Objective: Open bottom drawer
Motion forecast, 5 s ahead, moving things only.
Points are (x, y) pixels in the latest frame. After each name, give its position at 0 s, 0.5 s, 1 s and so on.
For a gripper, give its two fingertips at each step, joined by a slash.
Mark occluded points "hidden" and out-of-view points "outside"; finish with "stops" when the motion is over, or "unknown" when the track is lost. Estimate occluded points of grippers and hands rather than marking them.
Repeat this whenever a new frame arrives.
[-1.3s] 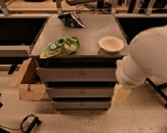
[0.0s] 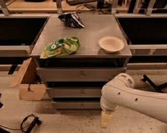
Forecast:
white gripper with yellow fingers: (104, 127)/(106, 91) (100, 130)/(102, 95) (97, 131)/(99, 100) (96, 129)/(98, 103) (96, 127)/(98, 103) (97, 126)/(99, 102) (97, 124)/(98, 102) (97, 122)/(98, 101) (96, 120)/(97, 100) (96, 117)/(97, 100) (96, 114)/(96, 99)

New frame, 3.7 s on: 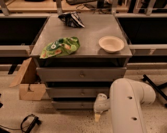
white gripper with yellow fingers: (97, 122)/(98, 101) (96, 119)/(97, 100) (96, 116)/(96, 100) (96, 113)/(96, 100) (96, 108)/(96, 102) (96, 106)/(96, 103) (96, 105)/(96, 103) (96, 105)/(96, 104) stops

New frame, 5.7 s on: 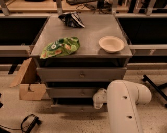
white gripper with yellow fingers: (97, 106)/(97, 104) (97, 106)/(97, 104) (97, 112)/(97, 101) (96, 118)/(98, 98) (97, 118)/(98, 101) (97, 117)/(98, 106) (98, 113)/(98, 109) (98, 114)/(98, 110) (99, 114)/(98, 110) (98, 117)/(99, 108) (98, 120)/(99, 105)

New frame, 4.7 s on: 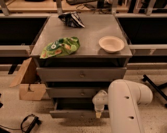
white gripper with yellow fingers: (98, 118)/(99, 107) (98, 122)/(99, 104) (98, 125)/(99, 106) (99, 127)/(100, 110) (100, 124)/(100, 114) (100, 122)/(100, 116) (100, 121)/(100, 117) stops

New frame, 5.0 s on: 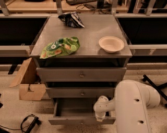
white gripper with yellow fingers: (99, 121)/(99, 117) (98, 120)/(98, 117) (98, 120)/(98, 116) (98, 120)/(98, 116) (98, 126)/(98, 112) (97, 131)/(98, 109) (98, 132)/(99, 112) (99, 132)/(100, 117) (100, 128)/(100, 120) (100, 127)/(100, 122) (100, 127)/(100, 123)

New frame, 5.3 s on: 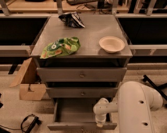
white gripper with yellow fingers: (99, 127)/(100, 123) (99, 126)/(99, 123) (98, 125)/(99, 123) (97, 119)/(97, 117) (99, 116)/(99, 115) (100, 118)/(100, 116) (101, 122)/(101, 120) (101, 122)/(101, 120) (101, 123)/(101, 119) (101, 125)/(102, 118) (101, 127)/(102, 117)

